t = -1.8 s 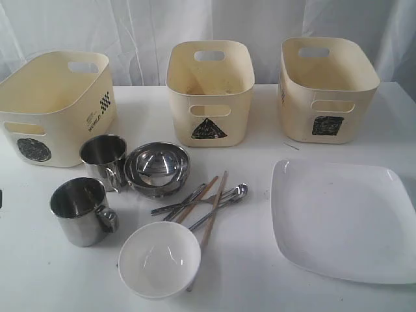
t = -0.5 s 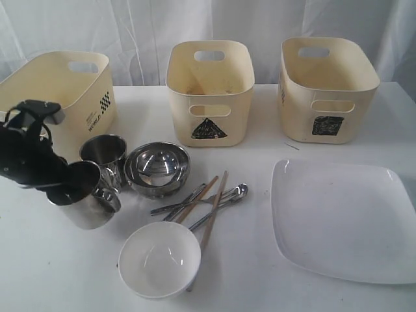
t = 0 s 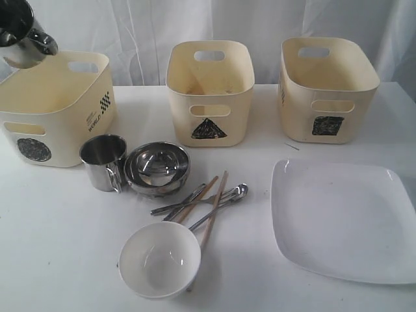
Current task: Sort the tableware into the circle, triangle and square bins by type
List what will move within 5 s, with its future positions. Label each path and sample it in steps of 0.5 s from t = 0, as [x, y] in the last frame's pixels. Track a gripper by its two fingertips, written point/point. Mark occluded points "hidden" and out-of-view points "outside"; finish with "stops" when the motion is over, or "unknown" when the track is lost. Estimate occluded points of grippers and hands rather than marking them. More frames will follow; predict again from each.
steel mug with flat handle: [23, 40] [36, 61] [48, 82] [58, 98] [58, 98] [58, 98] [58, 98] [58, 98] [61, 95] stops
steel mug with wire handle: [105, 162] [105, 162] [105, 162] [105, 162] [105, 162] [105, 165] [79, 127] [20, 40] [33, 73] [47, 104] [47, 113]
steel bowl: [157, 169] [157, 169] [157, 169] [157, 169] [157, 169] [158, 169] [163, 170] [168, 171] stops
robot's left gripper: outside/[1, 18] [32, 83]/[45, 84] [41, 69]/[60, 68] [55, 124]/[75, 121] [75, 143]/[104, 136] [79, 156]/[107, 149] [89, 154]/[95, 153] outside [25, 78]/[36, 78] [33, 79]/[54, 79] [78, 90]/[99, 92]

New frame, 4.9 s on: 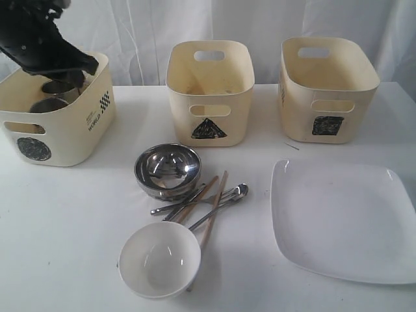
steel mug with wire handle: [48, 113] [43, 114] stops
steel bowl: [168, 171] [168, 171] [168, 172] [122, 92] [90, 80] [65, 90] [76, 95] [79, 96] stops
robot's left gripper: [61, 73]/[82, 75] [121, 134]/[152, 136] [141, 164]/[149, 165] [109, 90]/[116, 92] outside/[1, 34] [23, 76]/[39, 74] [37, 31]/[56, 27] [28, 55]/[49, 51] [88, 183]/[116, 187] [124, 224]/[150, 234] [133, 232]/[158, 241]

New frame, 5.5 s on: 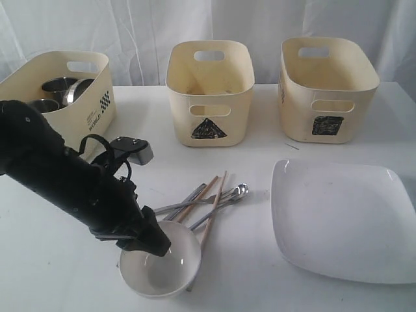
white bowl: [160, 259] [160, 259] [160, 259] [160, 259] [160, 259] [160, 259] [98, 166] [20, 50] [35, 100] stops
robot's left gripper: [145, 234]/[169, 241] [130, 194]/[152, 205] [118, 204]/[142, 216] [127, 213]/[154, 224] [132, 231]/[159, 241] [136, 234]/[154, 240] [124, 180]/[128, 182] outside outside/[21, 78] outside outside

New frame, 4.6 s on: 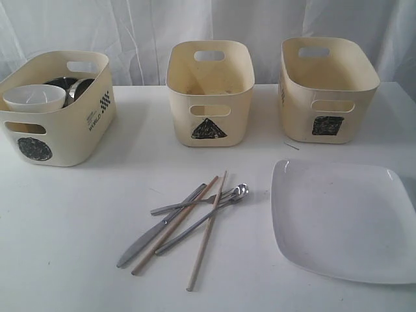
robot's right gripper: outside outside outside outside outside outside outside [304, 171]/[341, 157] [189, 243]/[193, 210] [175, 212]/[198, 192] [183, 186]/[205, 187]

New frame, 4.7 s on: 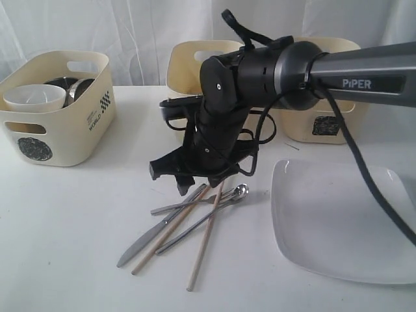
steel spoon: [204, 218] [204, 218] [204, 218] [206, 220] [214, 225] [218, 223] [220, 218] [221, 146] [228, 33] [217, 53] hidden
wooden chopstick: [208, 231] [208, 231] [208, 231] [209, 231] [216, 231] [220, 226] [221, 221] [222, 148] [228, 35] [218, 47] [202, 92]
steel fork: [193, 202] [193, 202] [193, 202] [192, 203] [187, 205] [181, 206] [177, 207] stops
robot's right gripper: [177, 189]/[206, 181] [191, 200]/[212, 202] [187, 199]/[216, 204] [198, 212]/[227, 215] [212, 216]/[218, 216] [211, 206]/[215, 206] [212, 203]/[216, 203] [220, 145]/[225, 146] [229, 5]/[233, 7] [215, 38]/[218, 39] [212, 45]/[225, 48]

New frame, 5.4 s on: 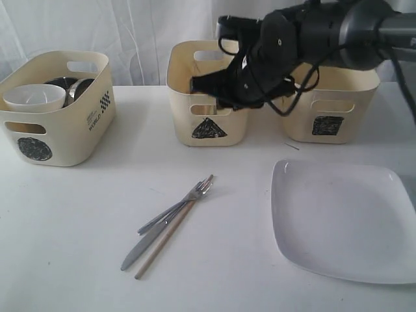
steel fork: [176, 207] [176, 207] [176, 207] [176, 207] [174, 205] [173, 204] [174, 205] [174, 205] [172, 203] [170, 202] [169, 200]
robot's right gripper: [216, 98]/[231, 98] [182, 178]/[215, 185] [161, 192]/[191, 201] [161, 200]/[187, 208] [180, 212]/[181, 212] [174, 185]/[177, 185] [158, 174]/[174, 179] [150, 191]/[167, 196] [145, 197]/[170, 204] [141, 196]/[166, 203] [141, 197]/[166, 206]

